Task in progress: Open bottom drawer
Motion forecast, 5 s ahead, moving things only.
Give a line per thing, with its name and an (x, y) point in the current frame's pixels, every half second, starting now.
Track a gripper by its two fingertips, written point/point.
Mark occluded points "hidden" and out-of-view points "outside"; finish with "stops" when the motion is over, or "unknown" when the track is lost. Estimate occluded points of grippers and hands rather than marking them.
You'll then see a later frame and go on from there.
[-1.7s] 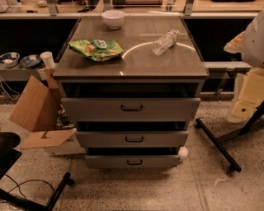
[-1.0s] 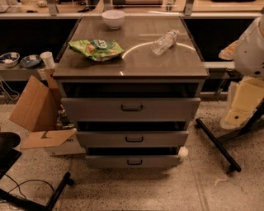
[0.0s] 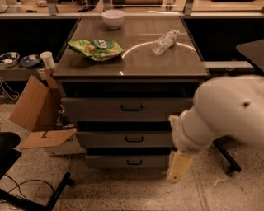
robot gripper with yellow fingers: (170, 118)/(172, 181) (159, 142)/(161, 199) (154, 152)/(157, 203) (153, 154)/(155, 200) (151, 157)/(153, 197) (150, 157)/(152, 192) (151, 155)/(153, 187) (152, 154)/(154, 183) (152, 154)/(153, 182) (152, 153)/(152, 179) (152, 154)/(152, 178)

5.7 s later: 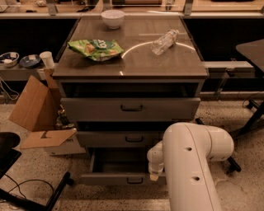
gray drawer with black handle: (132, 167) (132, 167) (132, 167) (132, 166) (132, 167) (132, 167) (132, 171) (132, 176) (132, 179) stops
robot gripper with yellow fingers: (153, 157)/(153, 180) (153, 157)/(153, 180) (153, 157)/(153, 180) (152, 158)/(152, 182) (151, 163)/(151, 190) (154, 172)/(155, 197) (158, 178)/(158, 199) (159, 182)/(160, 203) (160, 186)/(162, 205) (161, 188)/(162, 207) (161, 190)/(163, 209)

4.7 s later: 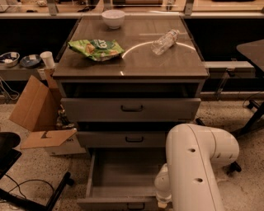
gray drawer with black handle: (132, 180) (132, 181) (132, 181) (132, 182) (132, 183) (132, 183) (132, 183) (132, 183) (132, 185) stops
robot gripper with yellow fingers: (161, 188)/(162, 207) (161, 190)/(162, 209) (161, 190)/(162, 209) (162, 192)/(163, 209) (162, 193)/(163, 209) (162, 193)/(163, 209) (162, 194)/(163, 209) (163, 197)/(164, 209) (165, 203)/(166, 209) stops

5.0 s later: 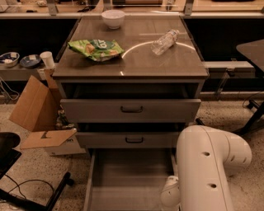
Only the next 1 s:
robot gripper with yellow fingers: (165, 204)/(166, 209) (167, 200)/(168, 209) (168, 197)/(170, 209)

